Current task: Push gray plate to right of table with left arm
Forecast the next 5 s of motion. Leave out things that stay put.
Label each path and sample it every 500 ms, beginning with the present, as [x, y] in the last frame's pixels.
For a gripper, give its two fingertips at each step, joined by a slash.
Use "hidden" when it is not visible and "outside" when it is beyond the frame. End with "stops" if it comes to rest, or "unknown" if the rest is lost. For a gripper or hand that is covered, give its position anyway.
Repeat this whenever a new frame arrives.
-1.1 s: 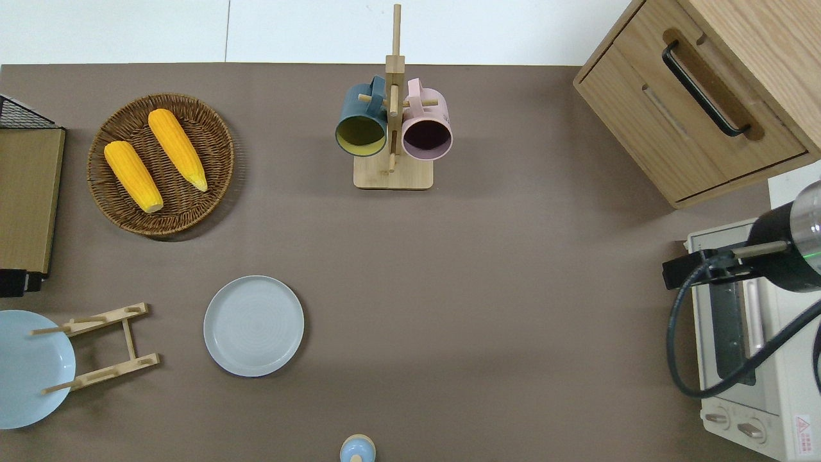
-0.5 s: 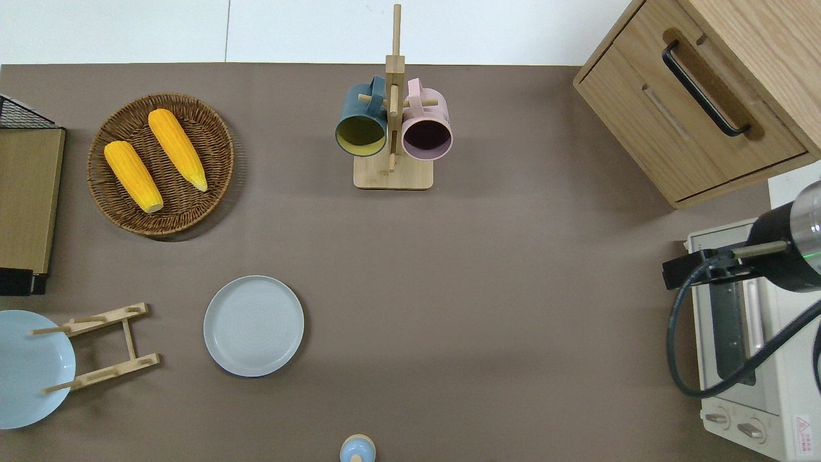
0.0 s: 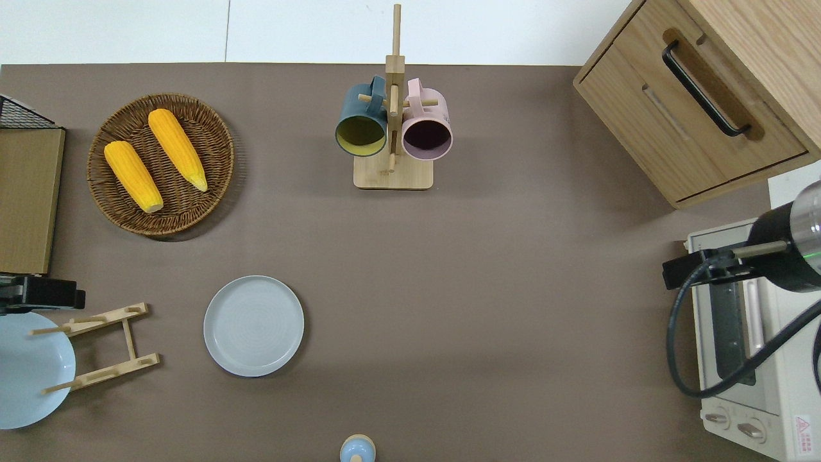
gray plate: [254, 326] [254, 326] [254, 326] [254, 326] [254, 326] [267, 325] [288, 323] [345, 320] [427, 316] [480, 314] [514, 314]
robot's left gripper: [82, 302]/[9, 308] [151, 318]/[87, 325] [204, 330]/[152, 335] [227, 328]/[180, 332] [234, 329]/[190, 333] [215, 329]/[208, 330] [221, 328]/[220, 328] [303, 330]/[303, 330] [391, 334]/[391, 334] [448, 333]/[447, 333] [474, 335]/[472, 335]

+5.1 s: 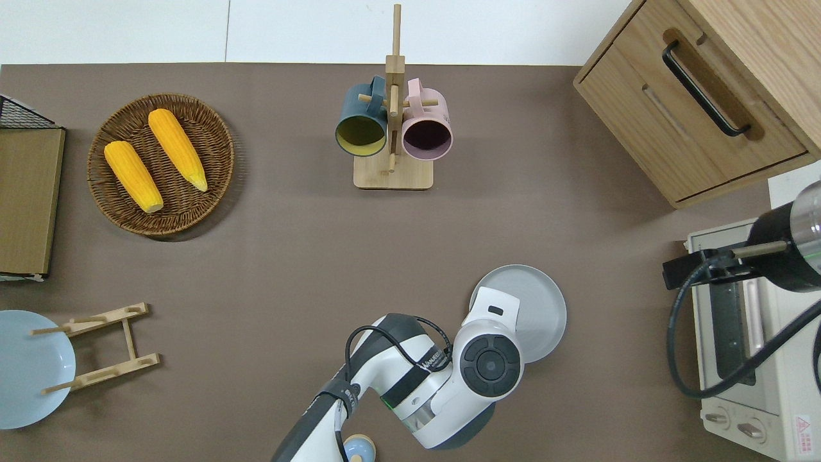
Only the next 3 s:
robot's left gripper: [474, 335]/[472, 336] [481, 328]/[450, 342] [456, 319]/[410, 336] [376, 315]/[322, 328] [254, 320]/[193, 328] [130, 319]/[67, 318] [51, 309]/outside

